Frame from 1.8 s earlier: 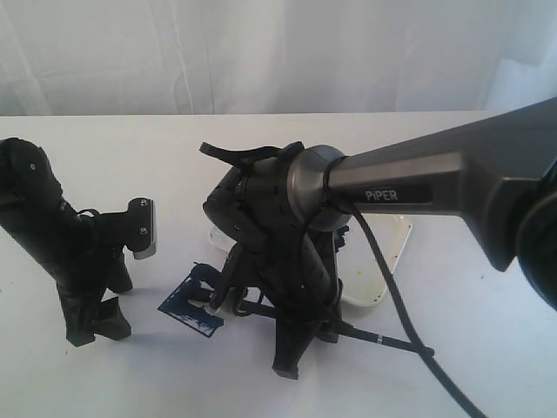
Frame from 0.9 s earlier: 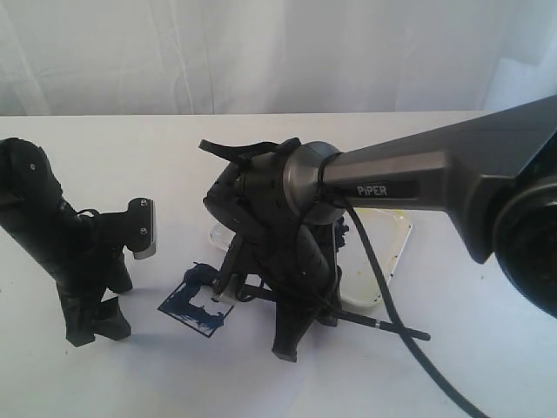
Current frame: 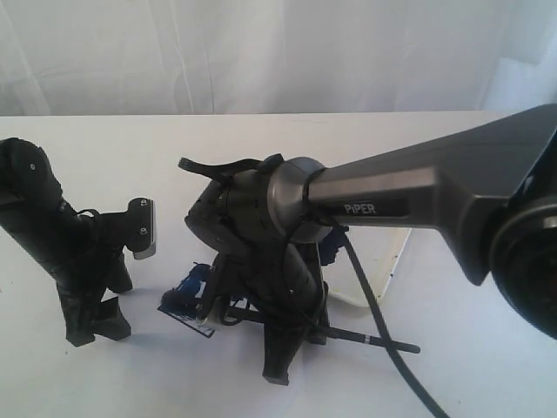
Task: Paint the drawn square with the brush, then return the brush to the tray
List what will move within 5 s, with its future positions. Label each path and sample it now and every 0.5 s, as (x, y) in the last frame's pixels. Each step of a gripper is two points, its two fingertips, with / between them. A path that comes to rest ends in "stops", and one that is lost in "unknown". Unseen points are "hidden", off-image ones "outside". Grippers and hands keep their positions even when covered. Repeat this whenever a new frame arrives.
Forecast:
black paintbrush: (292, 324) (315, 306) (322, 316) (327, 329) (331, 321) (328, 317) (322, 312) (319, 312) (319, 318) (319, 318) (330, 325)
robot's right gripper: (320, 341)/(323, 330) (340, 322)/(342, 312) (364, 333)/(366, 322) (355, 347)/(357, 335) (360, 334)/(362, 322) (347, 345)/(348, 333) (350, 320)/(351, 308) (345, 328)/(347, 317) (348, 338)/(349, 327) (349, 333)/(351, 322) (351, 344)/(353, 332)

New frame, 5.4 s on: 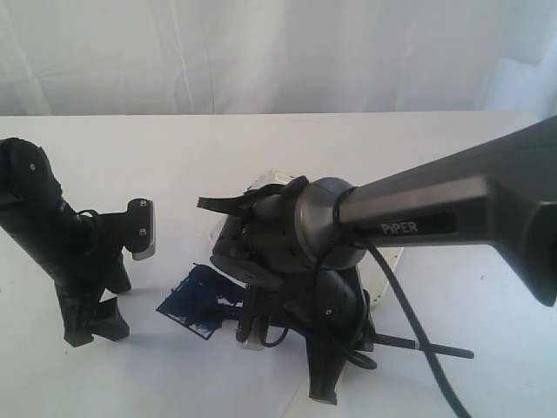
black paintbrush: (338, 331) (340, 334) (342, 336) (349, 331) (350, 330) (345, 326) (343, 318) (343, 319) (345, 321) (348, 323) (348, 328)
robot's right gripper: (366, 348)/(367, 336) (378, 336)/(380, 324) (363, 360)/(364, 348) (393, 357)/(394, 345) (385, 350)/(386, 338) (369, 351)/(370, 339) (370, 330)/(371, 318) (372, 335)/(373, 323) (376, 335)/(377, 324) (378, 342)/(380, 331) (376, 352)/(377, 340)

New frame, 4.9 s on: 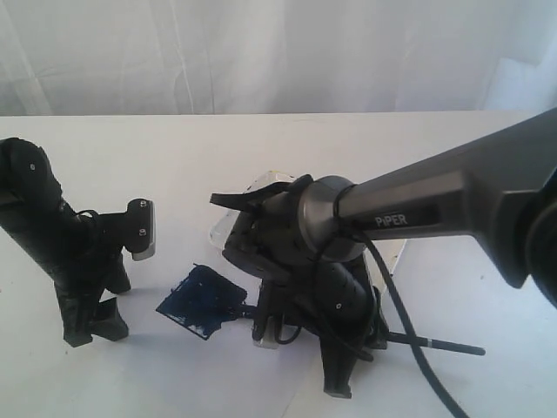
black paintbrush: (348, 329) (348, 323) (335, 330) (358, 299) (381, 268) (395, 252) (403, 245) (407, 242) (407, 245) (407, 249) (406, 251)
robot's left gripper: (152, 231)/(159, 280) (152, 231)/(159, 280) (152, 231)/(159, 280) (152, 231)/(159, 280) (152, 231)/(159, 280) (152, 231)/(159, 280) (152, 231)/(159, 280) (152, 231)/(159, 280) (151, 231)/(159, 280) (144, 190)/(155, 240) (70, 172)/(73, 173)
robot's right gripper: (379, 349)/(380, 338) (381, 340)/(382, 328) (368, 344)/(369, 332) (353, 316)/(354, 305) (391, 285)/(394, 275) (434, 267)/(439, 258) (437, 272)/(440, 263) (428, 264)/(431, 255) (422, 274)/(432, 247) (414, 258)/(432, 223) (428, 225)/(428, 225)

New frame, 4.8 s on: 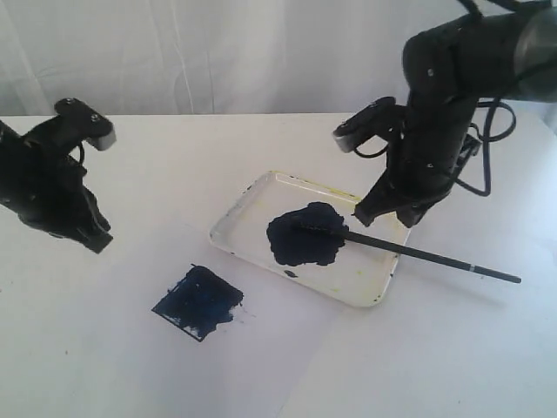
robot's left gripper: (127, 166)/(130, 167) (0, 193)/(4, 193) outside outside outside outside outside outside stops
robot's right gripper: (406, 223)/(407, 222) (464, 236)/(465, 236) (534, 265)/(534, 266) outside outside outside outside outside stops

